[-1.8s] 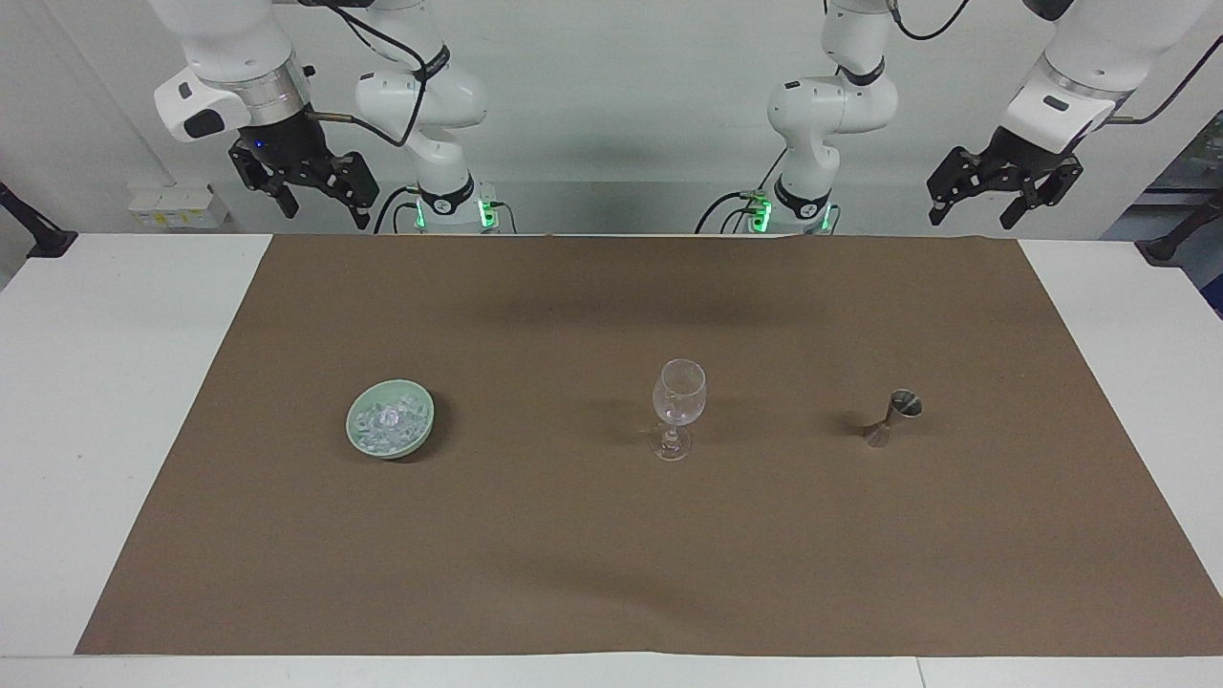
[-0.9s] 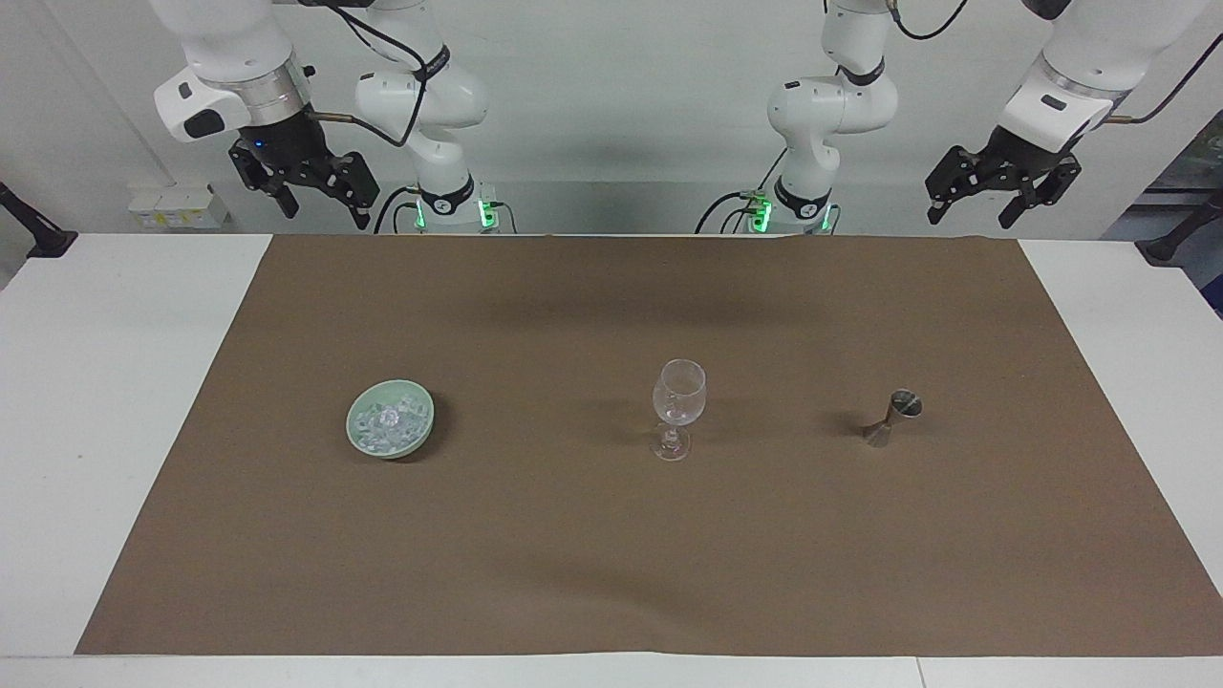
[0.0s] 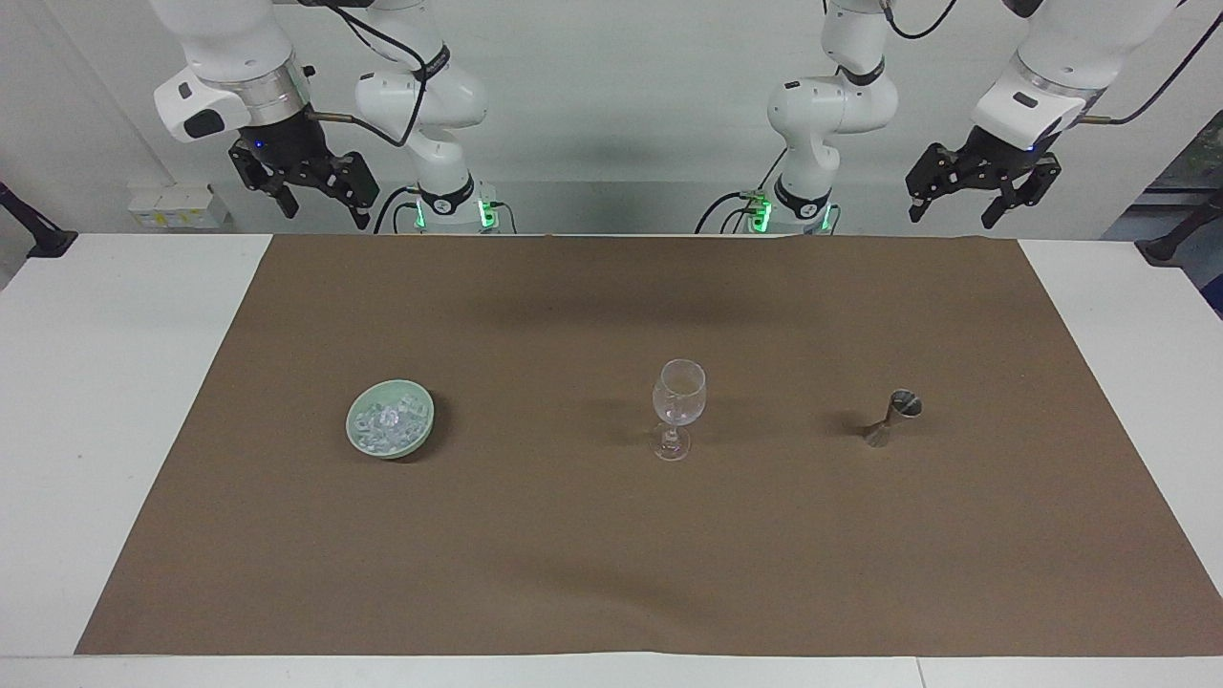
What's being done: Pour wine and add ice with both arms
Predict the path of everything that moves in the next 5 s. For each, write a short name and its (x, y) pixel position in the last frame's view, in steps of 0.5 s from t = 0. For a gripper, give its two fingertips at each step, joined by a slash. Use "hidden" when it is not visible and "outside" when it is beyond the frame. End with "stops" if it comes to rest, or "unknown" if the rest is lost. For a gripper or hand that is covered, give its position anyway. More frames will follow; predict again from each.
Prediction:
robot's left gripper: (917, 217)/(984, 222) (930, 215)/(997, 218) (926, 231)/(990, 231) (934, 291)/(987, 282) (936, 323)/(966, 299) (951, 359)/(957, 325) (946, 374)/(942, 334) (959, 372)/(947, 329) (952, 409)/(932, 363) (943, 435)/(915, 388) (944, 445)/(911, 398)

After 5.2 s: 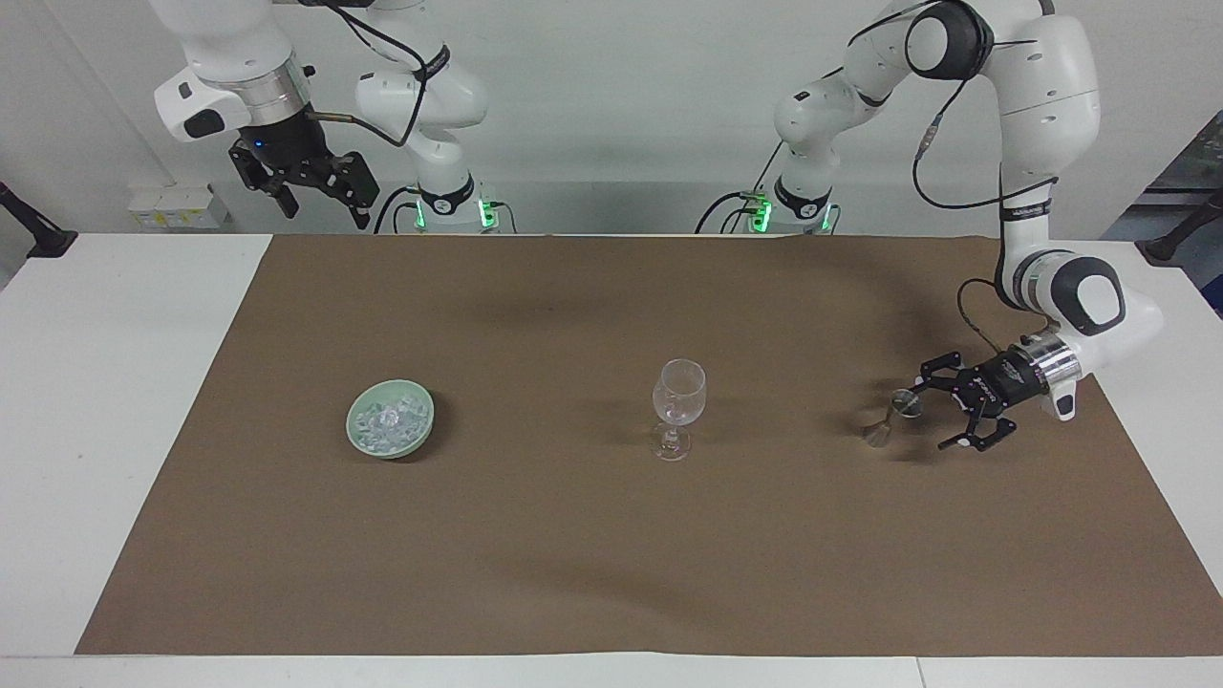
robot's left gripper: (941, 446)/(907, 399) (928, 450)/(894, 404) (918, 446)/(885, 402) (911, 450)/(876, 406) (906, 452)/(872, 408) (909, 450)/(874, 406) (904, 448)/(873, 408) (905, 446)/(875, 409) (890, 436)/(881, 425) stops

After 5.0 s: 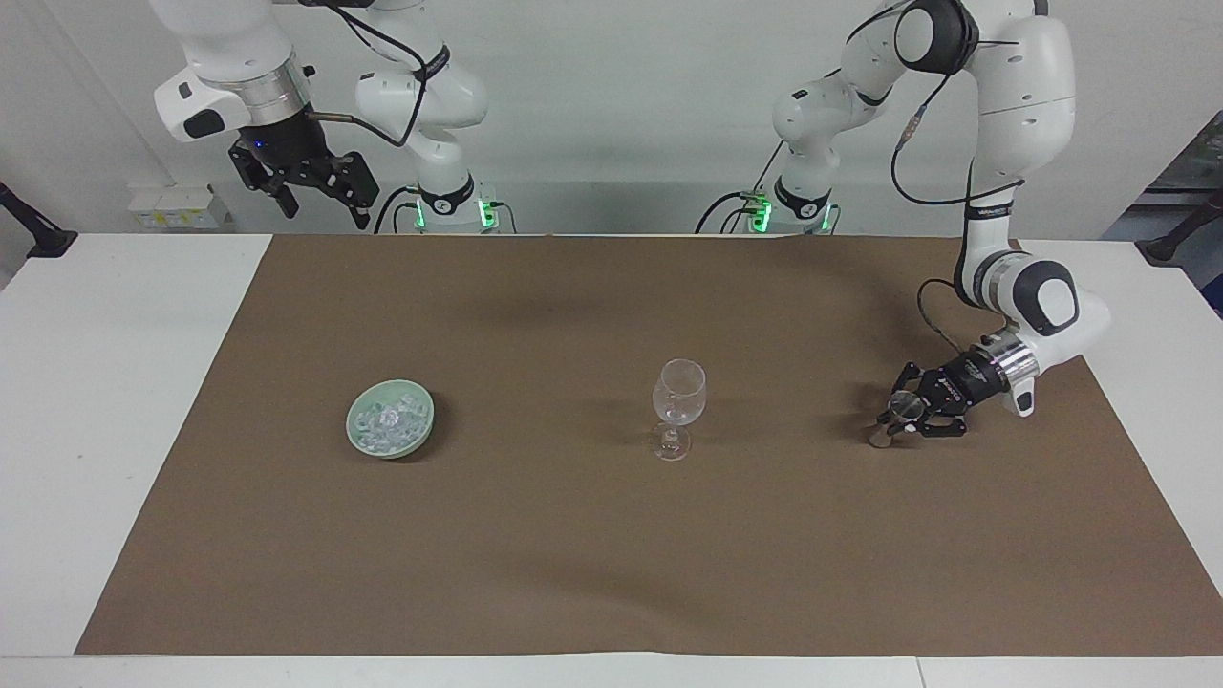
metal jigger: (892, 419) (892, 407) (880, 390) (853, 380) (796, 372) (760, 363) (746, 358) (743, 364) (738, 376) (731, 379) (726, 377)
robot's left gripper: (890, 432)/(882, 420) (889, 421)/(880, 409) (876, 405)/(868, 392) (847, 397)/(841, 384) (794, 389)/(788, 375) (748, 379)/(744, 366) (743, 373)/(738, 360) (736, 388)/(731, 375) (732, 396)/(726, 383) stops

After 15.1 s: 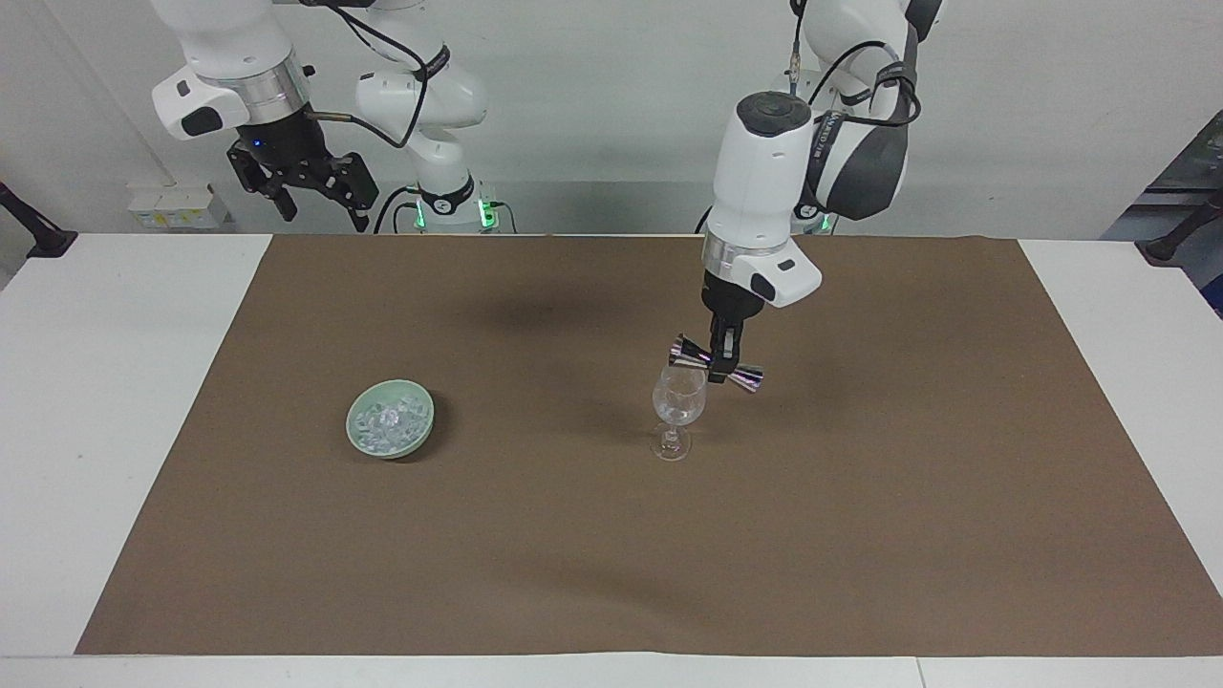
metal jigger: (717, 365) (775, 368) (839, 382) (876, 390) (892, 393) (903, 400) (899, 408) (894, 409) stops
robot's left gripper: (727, 378)/(726, 367) (777, 385)/(773, 373) (838, 403)/(831, 390) (872, 412)/(864, 399) (892, 411)/(884, 399) (896, 419)/(887, 407) (891, 423)/(882, 412) (886, 422)/(877, 411) stops
robot's right gripper: (293, 219)/(360, 229) (290, 232)/(358, 241) (296, 295)/(363, 303) (316, 367)/(380, 371) (332, 387)/(394, 389) (346, 399)/(405, 399) (356, 410)/(413, 408) (360, 413)/(416, 411) (364, 414)/(418, 412) (382, 417)/(405, 416) (386, 418)/(400, 417)

